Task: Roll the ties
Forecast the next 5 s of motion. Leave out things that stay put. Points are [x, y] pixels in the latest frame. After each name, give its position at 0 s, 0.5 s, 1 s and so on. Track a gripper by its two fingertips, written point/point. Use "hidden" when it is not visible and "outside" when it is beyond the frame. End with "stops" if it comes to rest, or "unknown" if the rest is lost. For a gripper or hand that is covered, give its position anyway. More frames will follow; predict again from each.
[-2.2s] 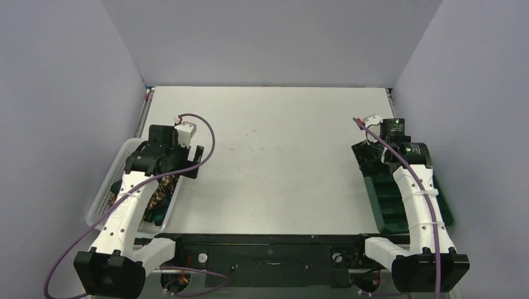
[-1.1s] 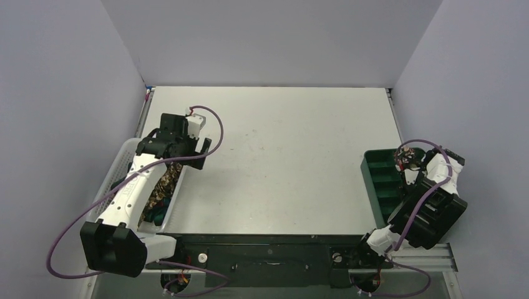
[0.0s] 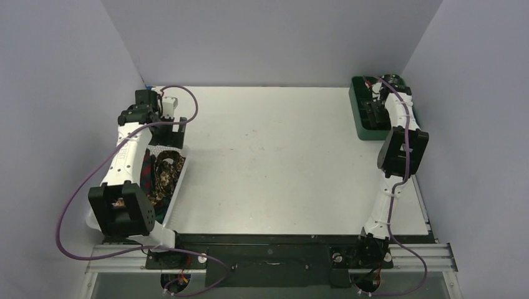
red and navy striped tie: [141, 176] [141, 176] [141, 176] [141, 170] [145, 146] [187, 110] [241, 118] [278, 159] [296, 182] [296, 182] [301, 181]
robot's left gripper: [158, 145]/[182, 147] [128, 172]/[153, 172] [129, 190]/[152, 190] [136, 172]/[136, 172] [141, 123]/[141, 123] [193, 73]/[193, 73] [261, 89]/[261, 89] [309, 136]/[317, 158] [216, 151]/[228, 164] [205, 167]/[215, 177] [209, 170]/[209, 170]
robot's right gripper: [376, 126]/[388, 123] [382, 111]/[400, 105] [349, 139]/[364, 131] [350, 136]/[364, 128] [350, 126]/[366, 118] [353, 114]/[370, 108] [364, 124]/[381, 121] [375, 138]/[391, 135] [360, 168]/[370, 162] [344, 176]/[352, 168] [356, 195]/[361, 185]

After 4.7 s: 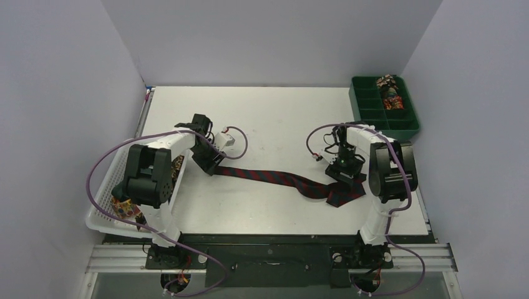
red and navy striped tie: [296, 182] [306, 180] [317, 179] [321, 179] [307, 176] [299, 175] [301, 173] [305, 174] [307, 174] [305, 170] [303, 166]
robot's left gripper: [207, 169]/[212, 175] [208, 169]/[208, 169] [205, 162]/[212, 169] [245, 160]/[250, 175] [229, 165]/[229, 165] [221, 167]/[221, 167] [220, 167]/[220, 167] [215, 168]/[215, 169] [211, 161]/[216, 170] [210, 163]/[215, 171] [213, 164]/[213, 164]
robot's right gripper: [350, 191]/[356, 182] [365, 190]/[367, 187] [394, 175]/[402, 167] [367, 189]/[374, 182] [374, 190]/[377, 187] [342, 181]/[350, 174] [345, 186]/[346, 185] [390, 175]/[400, 171] [362, 172]/[370, 163] [356, 180]/[360, 172] [359, 173]/[359, 173]

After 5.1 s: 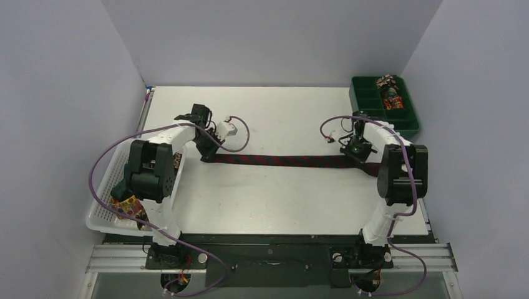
red and navy striped tie: [303, 161] [296, 165] [296, 168] [296, 169] [295, 170] [300, 171] [305, 173] [310, 172] [317, 171] [322, 171] [324, 171]
robot's left gripper: [213, 158]/[213, 158] [209, 164]/[209, 164] [207, 165]/[207, 177] [205, 156]/[210, 179] [209, 165]/[218, 179] [207, 169]/[212, 176] [203, 167]/[212, 179] [205, 155]/[218, 169] [211, 153]/[226, 164] [225, 165]/[232, 182] [235, 162]/[235, 182]
robot's right gripper: [360, 165]/[360, 165] [351, 166]/[351, 166] [355, 178]/[354, 163] [372, 156]/[379, 143] [355, 155]/[361, 149] [392, 177]/[394, 172] [386, 176]/[391, 172] [378, 187]/[381, 184] [405, 174]/[408, 170] [377, 152]/[386, 140] [318, 171]/[320, 159]

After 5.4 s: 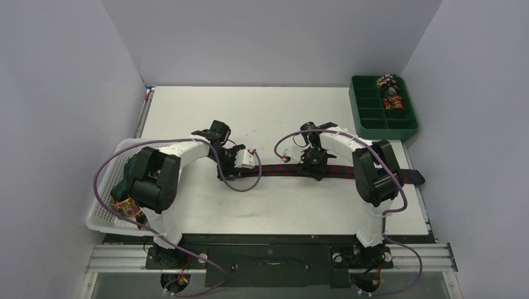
red and navy striped tie: [326, 172] [327, 173] [326, 173] [326, 173] [328, 175] [333, 178] [334, 179] [333, 178] [340, 178] [348, 178] [348, 178]
robot's left gripper: [237, 166]/[235, 179] [236, 171]/[235, 175] [221, 140]/[231, 159] [229, 151]/[244, 160] [228, 158]/[245, 161] [225, 172]/[240, 170] [238, 177]/[244, 175] [245, 175]/[245, 175] [253, 168]/[253, 168] [288, 168]/[288, 168] [288, 169]/[291, 168]
robot's right gripper: [318, 180]/[320, 172] [323, 180]/[323, 177] [329, 158]/[342, 141] [356, 169]/[359, 168] [365, 178]/[367, 178] [390, 187]/[392, 187] [363, 169]/[368, 167] [338, 170]/[343, 169] [323, 173]/[327, 172] [317, 174]/[320, 174] [307, 174]/[312, 174]

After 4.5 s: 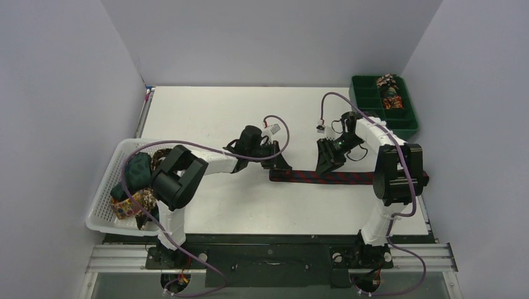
robot's left gripper: [290, 168]/[290, 168] [288, 168]/[290, 167] [286, 171]/[288, 170] [274, 164]/[285, 166] [276, 170]/[283, 188] [288, 178]/[288, 182] [277, 173]/[278, 184] [267, 175]/[269, 187] [271, 175]/[272, 180] [289, 171]/[290, 176] [291, 177]/[292, 179]
robot's right gripper: [316, 174]/[320, 174] [305, 174]/[310, 175] [290, 174]/[294, 174] [292, 178]/[292, 178] stops

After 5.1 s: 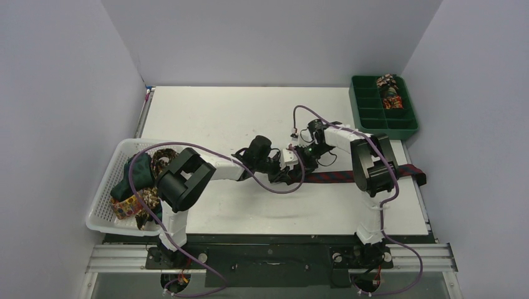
robot's left gripper: [291, 177]/[291, 179] [290, 178]/[291, 179] [290, 178]/[291, 180] [283, 170]/[287, 188] [288, 171]/[291, 181] [289, 177]/[290, 181] [289, 177]/[290, 181] [289, 177]/[289, 182] [278, 174]/[283, 188] [289, 174]/[291, 182] [293, 176]/[294, 182]

